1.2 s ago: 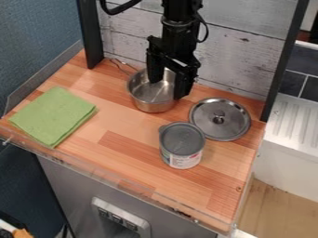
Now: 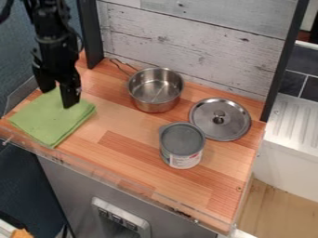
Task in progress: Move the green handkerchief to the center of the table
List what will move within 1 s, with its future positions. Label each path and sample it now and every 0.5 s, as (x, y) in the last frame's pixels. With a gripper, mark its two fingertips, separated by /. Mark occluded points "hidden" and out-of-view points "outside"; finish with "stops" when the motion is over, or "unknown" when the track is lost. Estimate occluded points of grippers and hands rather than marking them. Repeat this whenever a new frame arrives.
green handkerchief: (53, 117) (52, 117) (74, 125)
black robot gripper: (48, 91)/(69, 107) (42, 105)/(64, 119) (62, 116)/(85, 129)

